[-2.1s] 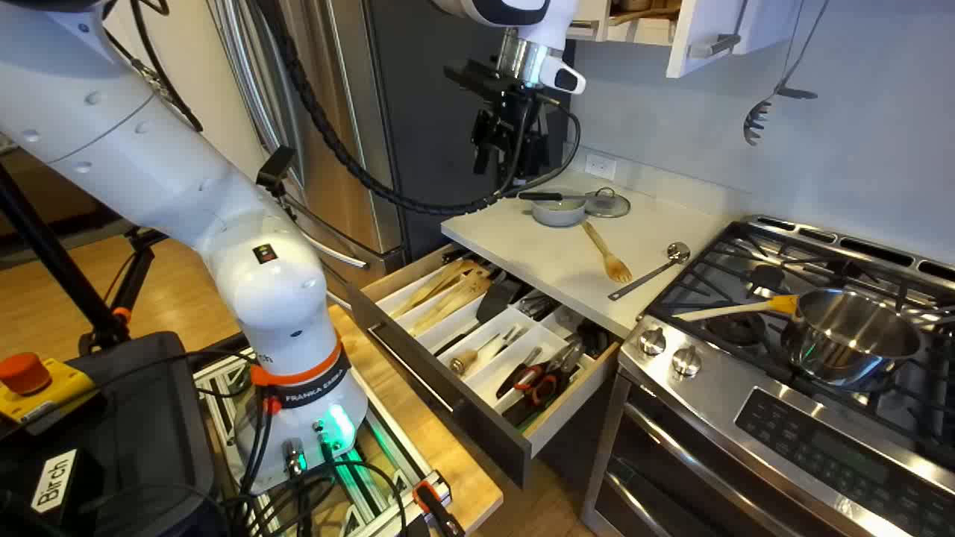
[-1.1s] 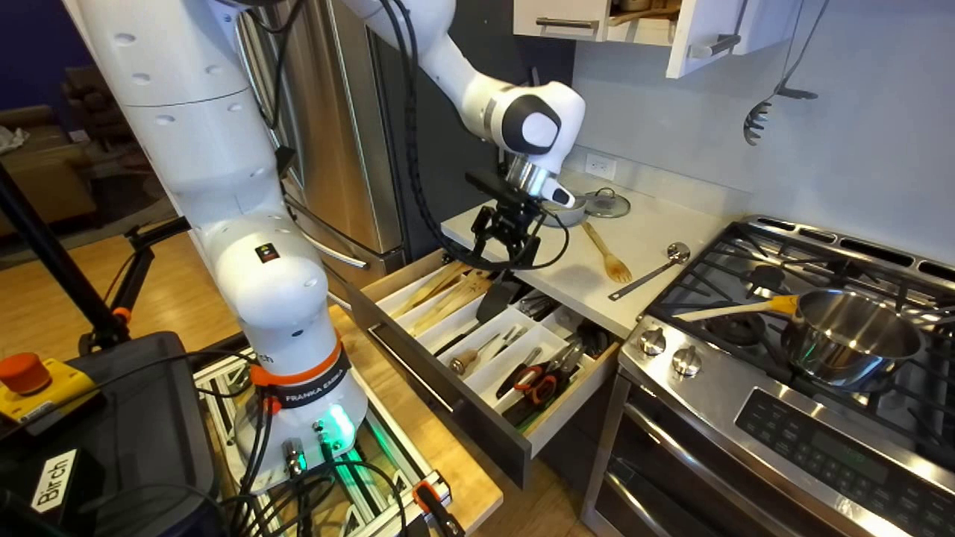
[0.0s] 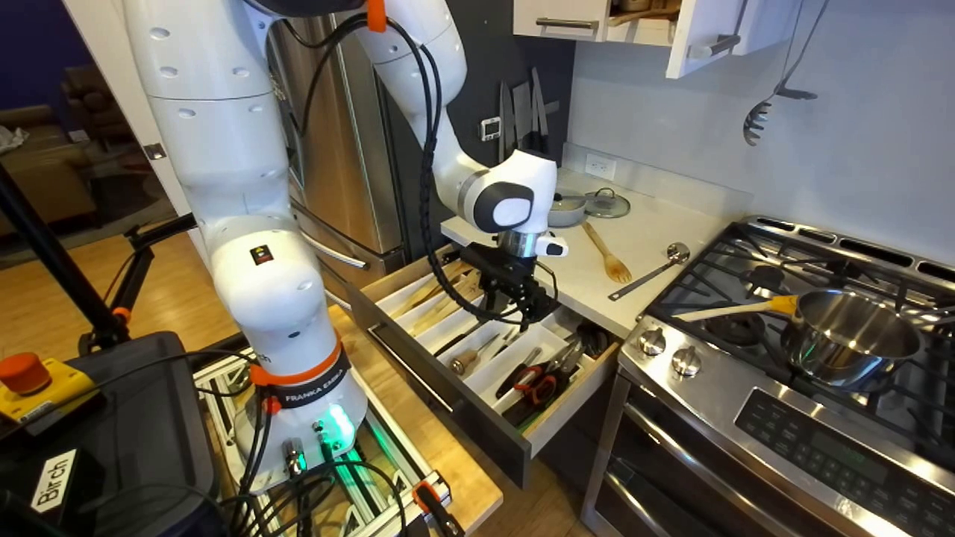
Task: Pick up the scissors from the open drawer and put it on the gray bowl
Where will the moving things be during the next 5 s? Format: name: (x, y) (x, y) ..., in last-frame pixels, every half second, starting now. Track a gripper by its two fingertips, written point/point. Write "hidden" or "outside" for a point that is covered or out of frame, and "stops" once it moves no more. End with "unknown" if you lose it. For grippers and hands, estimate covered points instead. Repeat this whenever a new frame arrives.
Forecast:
red and black scissors: (545, 376) (545, 376) (545, 376) (545, 376) (545, 376) (545, 376) (545, 376) (544, 374) (538, 362) (534, 354) hidden
gripper: (523, 330)/(491, 311) (544, 326)/(513, 304) (547, 327)/(515, 304) (543, 371)/(511, 349) (552, 371)/(518, 350) (543, 376)/(513, 356) (545, 393)/(522, 374) (543, 394)/(527, 381) (540, 387)/(531, 380) (501, 364)/(492, 356) (509, 310)/(498, 302)

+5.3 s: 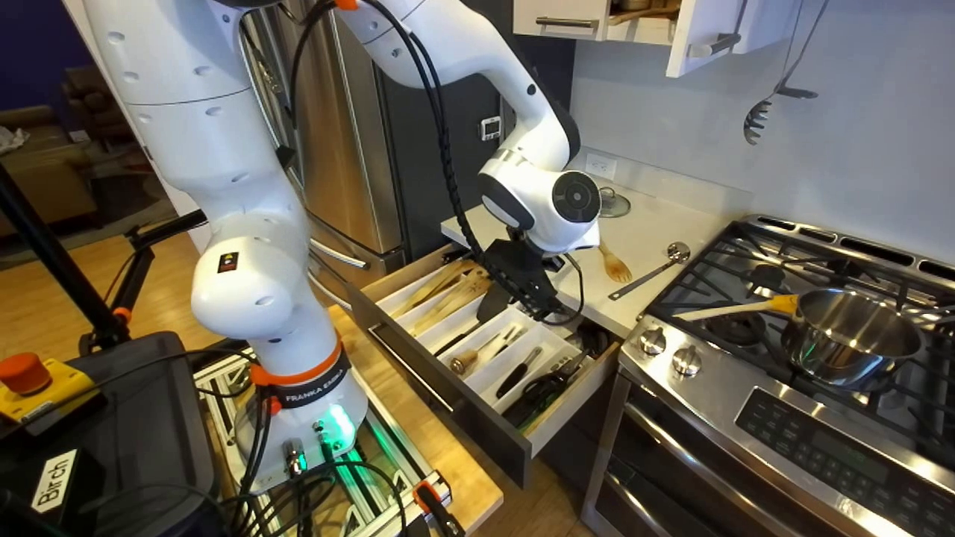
gripper: (530, 261)/(521, 253) (535, 240)/(527, 232) (546, 206)/(540, 198) (544, 188)/(540, 180) (538, 202)/(537, 194) (543, 187)/(543, 179) (546, 205)/(546, 198) stops

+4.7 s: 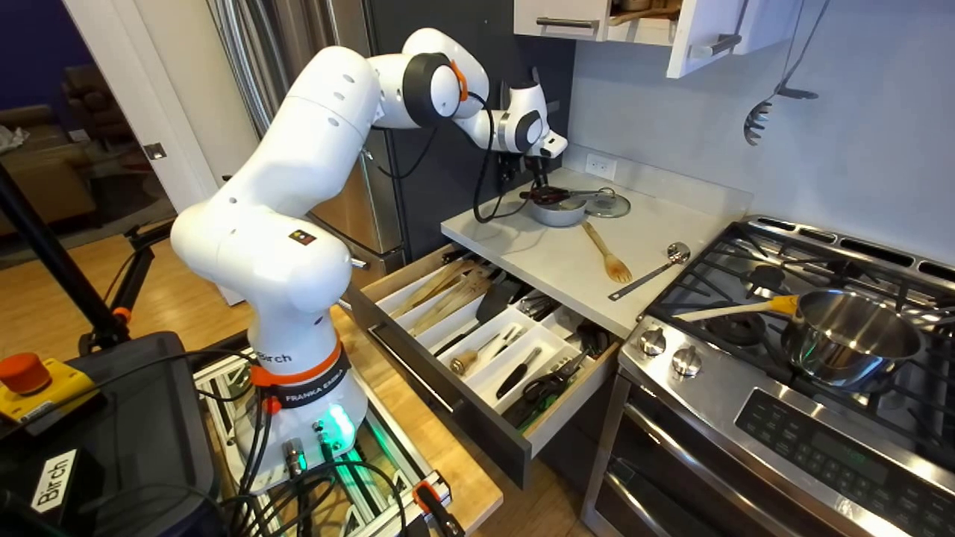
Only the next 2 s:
gripper: (546, 202)/(545, 197) (546, 203)/(544, 197) (549, 188)/(545, 172) (544, 172)/(532, 158) (553, 174)/(532, 162)

